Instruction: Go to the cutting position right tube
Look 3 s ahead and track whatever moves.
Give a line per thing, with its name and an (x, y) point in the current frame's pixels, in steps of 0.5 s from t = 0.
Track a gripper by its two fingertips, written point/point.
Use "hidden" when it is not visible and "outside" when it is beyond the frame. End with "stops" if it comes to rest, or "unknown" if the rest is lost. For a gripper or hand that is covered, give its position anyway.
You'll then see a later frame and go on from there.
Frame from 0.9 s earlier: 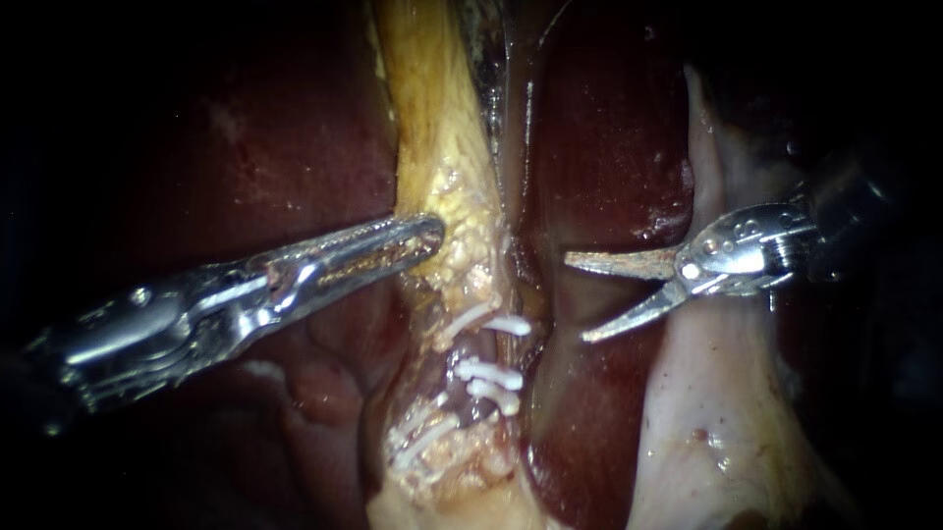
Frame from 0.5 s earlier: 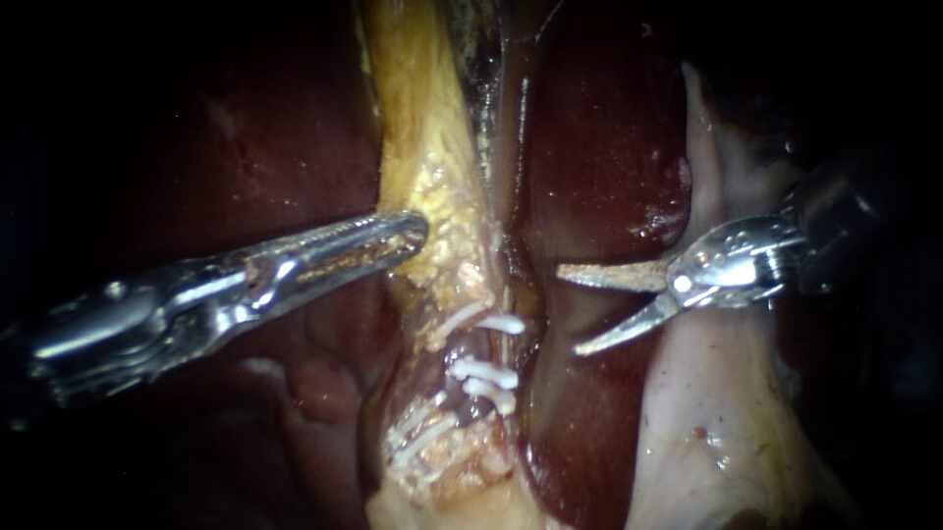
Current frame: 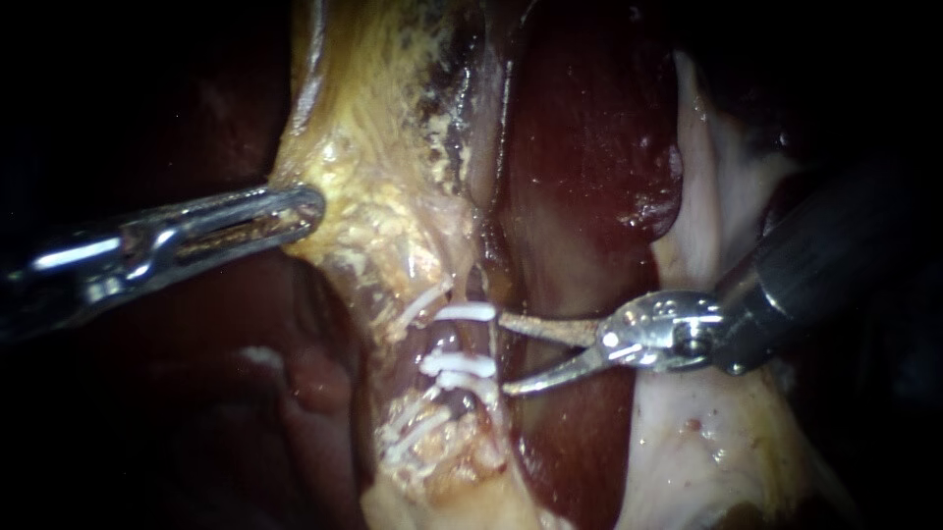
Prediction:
right gripper: (500, 318)/(502, 389) (475, 325)/(482, 385) (449, 324)/(444, 380) (422, 336)/(430, 391) (416, 337)/(426, 390) (414, 334)/(422, 385) (413, 333)/(420, 381)

